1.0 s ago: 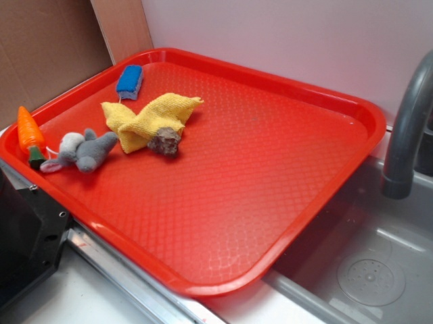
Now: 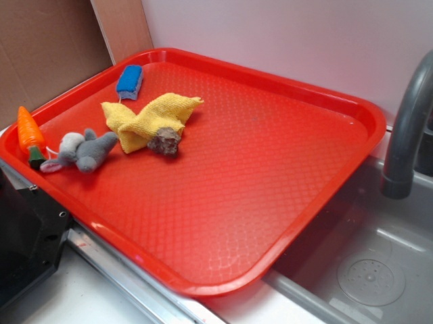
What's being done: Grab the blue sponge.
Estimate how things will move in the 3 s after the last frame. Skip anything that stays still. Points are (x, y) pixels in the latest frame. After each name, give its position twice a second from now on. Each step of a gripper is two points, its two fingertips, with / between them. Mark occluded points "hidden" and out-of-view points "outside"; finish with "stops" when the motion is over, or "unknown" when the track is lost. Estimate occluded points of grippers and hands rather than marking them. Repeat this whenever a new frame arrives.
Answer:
blue sponge: (130, 82) (130, 82) (130, 82) (130, 82) (132, 81) (138, 79) (124, 67)
robot's right gripper: outside (33, 13)/outside (70, 44)/(114, 32) (101, 72)/(143, 63) (116, 88)/(156, 83) (128, 88)/(155, 84) (120, 78)/(148, 76)

